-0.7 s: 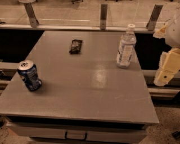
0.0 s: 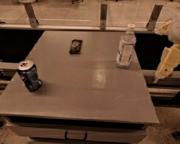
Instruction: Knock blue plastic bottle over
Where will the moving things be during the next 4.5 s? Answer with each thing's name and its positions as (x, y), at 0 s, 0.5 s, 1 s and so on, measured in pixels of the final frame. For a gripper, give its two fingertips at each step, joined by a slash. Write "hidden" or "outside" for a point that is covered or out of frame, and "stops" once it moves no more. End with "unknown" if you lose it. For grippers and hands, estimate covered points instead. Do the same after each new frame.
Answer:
clear plastic bottle with blue and white label: (126, 48) (126, 48) (126, 48) (123, 49) (115, 52) (104, 56) (91, 61) (82, 63) (83, 58) (84, 54)
robot gripper with yellow fingers: (156, 32)/(158, 77) (147, 36)/(149, 75) (139, 40)/(140, 74) (130, 44)/(132, 74) (119, 48)/(124, 79) (110, 51)/(117, 84) (103, 53)/(114, 86) (102, 48)/(113, 83) (112, 29)/(120, 66) (125, 8)/(129, 48)

